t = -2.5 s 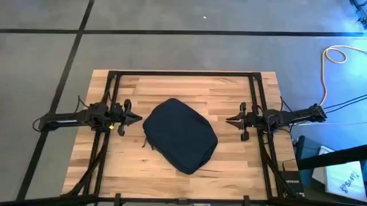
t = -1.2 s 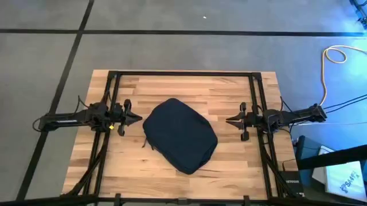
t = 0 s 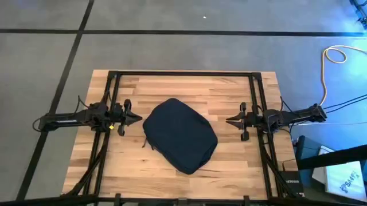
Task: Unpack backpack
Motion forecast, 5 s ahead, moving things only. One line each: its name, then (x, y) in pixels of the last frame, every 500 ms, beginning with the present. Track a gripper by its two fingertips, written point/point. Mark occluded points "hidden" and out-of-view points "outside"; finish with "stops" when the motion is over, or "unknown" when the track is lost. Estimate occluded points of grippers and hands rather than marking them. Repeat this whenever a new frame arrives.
left gripper: (142, 117)/(142, 119) (142, 117)/(142, 119) (142, 117)/(142, 119) (142, 116)/(142, 117) (142, 114)/(142, 115) (150, 113)/(148, 120) (155, 118)/(151, 129) (155, 118)/(151, 129) (155, 118)/(151, 129) (153, 119)/(150, 129) (149, 118)/(146, 128)

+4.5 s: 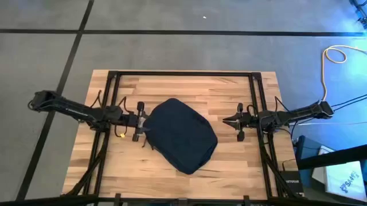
left gripper: (153, 119)/(150, 129) (149, 118)/(146, 128) (146, 118)/(144, 127) (144, 117)/(142, 126) (142, 117)/(140, 125) (141, 120)/(140, 124) stops
right gripper: (222, 120)/(222, 122) (222, 120)/(222, 122) (222, 119)/(222, 122) (222, 119)/(222, 122) (222, 119)/(222, 122) (222, 119)/(222, 121) (222, 120)/(222, 122) (221, 123)/(221, 126) (215, 132)/(216, 136) (207, 141)/(209, 148) (202, 149)/(205, 157)

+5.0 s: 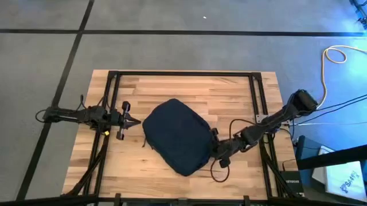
right gripper: (202, 149)/(205, 157) (201, 152)/(205, 161) (198, 154)/(203, 163) (198, 156)/(202, 164) (197, 157)/(202, 165) (196, 158)/(201, 166) (197, 158)/(201, 165) (197, 159)/(201, 164) stops

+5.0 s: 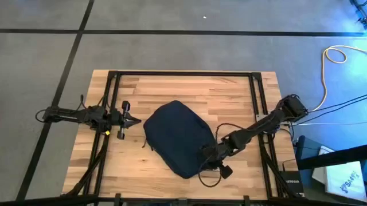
dark navy bag: (179, 139) (179, 137) (175, 128) (174, 122) (174, 121) (174, 124) (178, 133) (186, 149) (187, 155) (176, 144) (165, 133)
right gripper: (198, 159)/(200, 161) (200, 151)/(201, 153) (202, 138)/(201, 140) (203, 128)/(201, 130) (201, 126)/(199, 128) (198, 130)/(196, 132) (195, 139)/(194, 141) (198, 149)/(198, 151) (200, 147)/(199, 150) (194, 135)/(194, 137) (189, 123)/(188, 125)

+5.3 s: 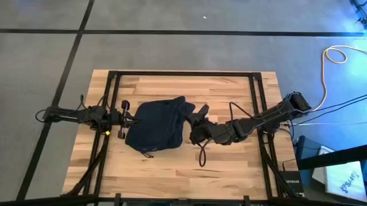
dark navy bag: (159, 126) (167, 130) (172, 131) (176, 132) (178, 133) (187, 137) (195, 141) (198, 143) (197, 141) (198, 139) (198, 133)
left gripper: (142, 120)/(142, 121) (144, 117)/(144, 119) (149, 123)/(148, 125) (154, 129)/(154, 131) (165, 135)/(165, 137) (179, 137)/(178, 139) (190, 138)/(189, 140) (196, 141)/(195, 142) (197, 141)/(196, 143) (197, 140)/(196, 141) (197, 133)/(195, 135)
right gripper: (186, 116)/(185, 118) (194, 124)/(193, 125) (196, 123)/(195, 125) (197, 122)/(196, 124) (197, 123)/(196, 124) (197, 124)/(196, 126) (196, 127)/(195, 128) (192, 123)/(191, 124) (187, 115)/(186, 117) (186, 109)/(185, 111) (187, 107)/(186, 109)

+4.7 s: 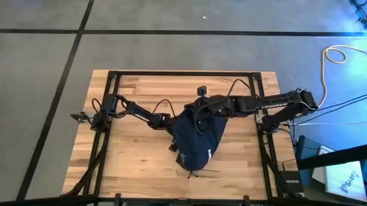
dark navy bag: (198, 137) (198, 129) (194, 122) (199, 127) (203, 125) (202, 121) (202, 113) (203, 114) (200, 116) (197, 118) (194, 124)
left gripper: (197, 138)/(196, 140) (196, 130)/(195, 132) (191, 121)/(190, 122) (196, 131)/(194, 134) (198, 135)/(195, 142) (200, 132)/(196, 142) (200, 126)/(197, 138) (201, 127)/(197, 137) (201, 126)/(198, 135) (201, 125)/(199, 131) (201, 118)/(200, 123)
right gripper: (186, 108)/(186, 109) (188, 106)/(187, 109) (189, 105)/(188, 107) (190, 100)/(189, 103) (193, 93)/(193, 95) (194, 86)/(193, 89) (197, 78)/(197, 81) (196, 84)/(196, 86) (188, 98)/(188, 101) (177, 115)/(178, 117) (172, 140)/(173, 142)

